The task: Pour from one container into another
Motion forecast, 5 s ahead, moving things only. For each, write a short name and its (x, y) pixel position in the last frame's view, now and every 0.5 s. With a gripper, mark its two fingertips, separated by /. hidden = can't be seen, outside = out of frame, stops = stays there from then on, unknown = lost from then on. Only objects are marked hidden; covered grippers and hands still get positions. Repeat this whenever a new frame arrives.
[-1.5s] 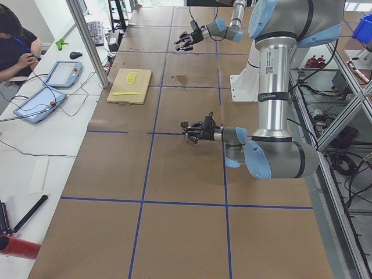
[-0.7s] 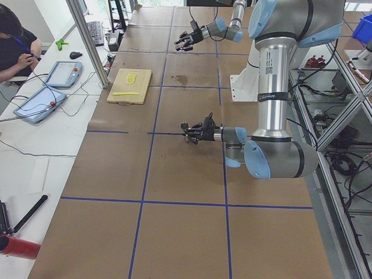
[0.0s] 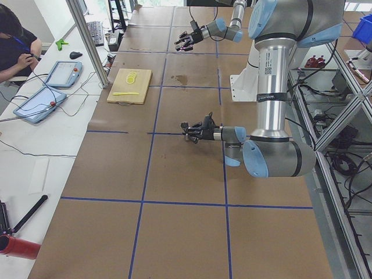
robot's left gripper: (182, 133)/(184, 131) (183, 133)/(184, 131) (183, 133)/(184, 131) (183, 133)/(184, 131) (183, 134)/(184, 131) (183, 134)/(184, 131) (183, 134)/(185, 130) (182, 136)/(186, 128) (183, 134)/(187, 121) (183, 130)/(187, 117) (183, 126)/(188, 113)

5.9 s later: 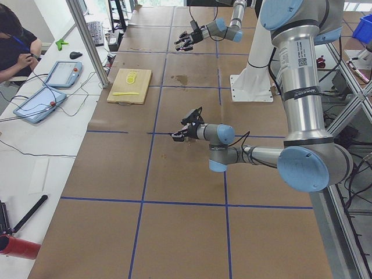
clear glass cup: (180, 45) (180, 45) (180, 45) (180, 45) (180, 44) (180, 44) (181, 41) (184, 42) (186, 45) (189, 47) (189, 49)
robot's left gripper: (170, 135)/(180, 125) (160, 153)/(172, 144) (139, 168)/(153, 159) (135, 192)/(150, 179) (148, 216)/(156, 195) (158, 220)/(163, 197) (156, 218)/(162, 195) (155, 215)/(161, 192) stops
robot's right gripper: (176, 50)/(174, 45) (176, 50)/(174, 45) (176, 49)/(174, 44) (176, 49)/(174, 44) (176, 49)/(174, 44) (176, 49)/(174, 44) (178, 46)/(176, 41) (180, 44)/(179, 40) (183, 48)/(183, 45) (186, 52)/(185, 48) (186, 52)/(186, 48)

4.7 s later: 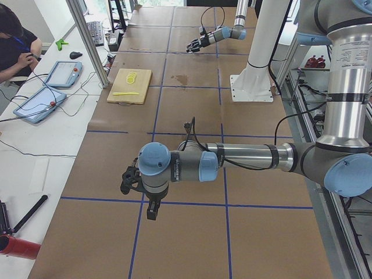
robot's right gripper: (186, 52)/(186, 49) (186, 52)/(186, 49) (186, 52)/(186, 49) (186, 52)/(186, 49) (187, 53)/(187, 47) (187, 53)/(187, 47) (186, 53)/(187, 47) (183, 48)/(183, 42) (177, 45)/(177, 39) (170, 35)/(170, 29) (169, 20)/(168, 14)

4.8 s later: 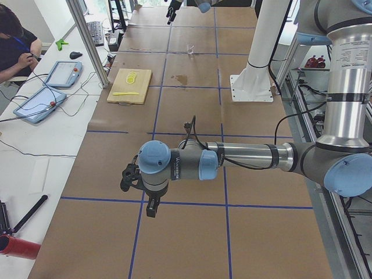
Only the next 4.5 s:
robot's right gripper: (168, 25)/(167, 19) (174, 12)/(172, 6) (184, 3)/outside (194, 5)/(194, 0) (193, 4)/outside stops

